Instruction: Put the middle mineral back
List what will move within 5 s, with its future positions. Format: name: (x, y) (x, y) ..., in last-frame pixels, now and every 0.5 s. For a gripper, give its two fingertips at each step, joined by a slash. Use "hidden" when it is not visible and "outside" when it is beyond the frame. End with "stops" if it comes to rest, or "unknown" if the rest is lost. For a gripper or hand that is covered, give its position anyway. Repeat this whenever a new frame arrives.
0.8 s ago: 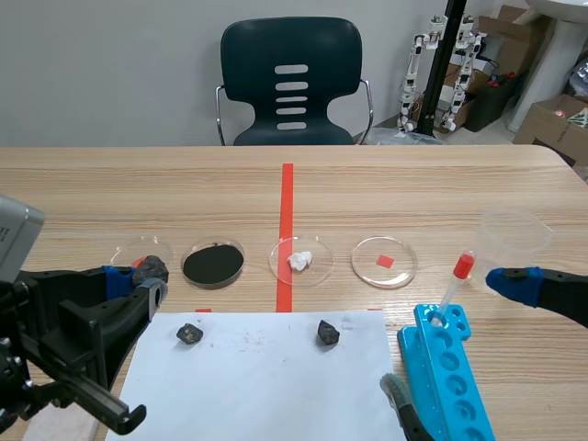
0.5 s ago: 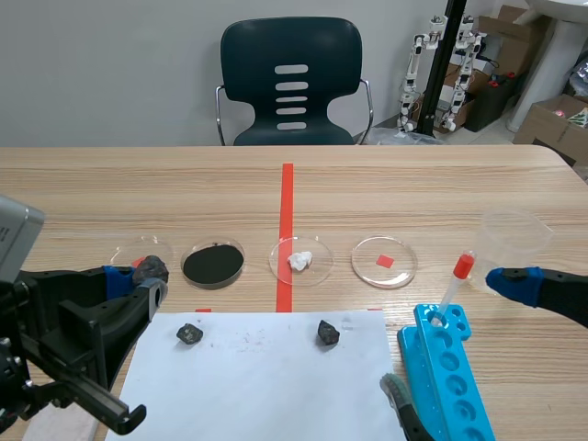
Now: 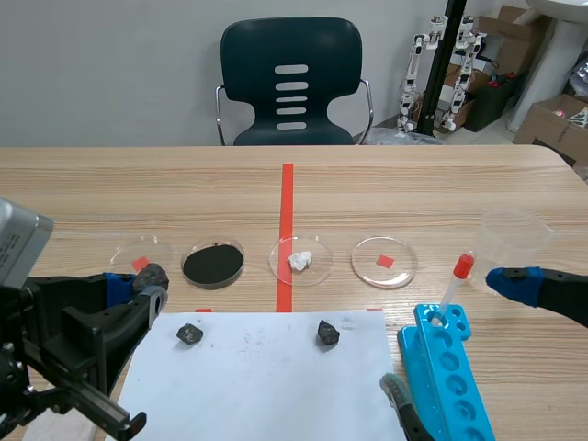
dark gray mineral: (151, 279) (151, 279) (180, 283) (210, 289) (229, 299) hidden hidden hidden (250, 332) stops
robot's left gripper: (141, 287)/(153, 293) (141, 288)/(153, 293) (148, 291)/(159, 295) (203, 304)/(214, 306) (237, 311)/(247, 312) (232, 330)/(242, 331) (244, 333)/(254, 334) (237, 331)/(260, 332) (223, 316)/(284, 318) (213, 300)/(277, 304) (214, 298)/(277, 302)

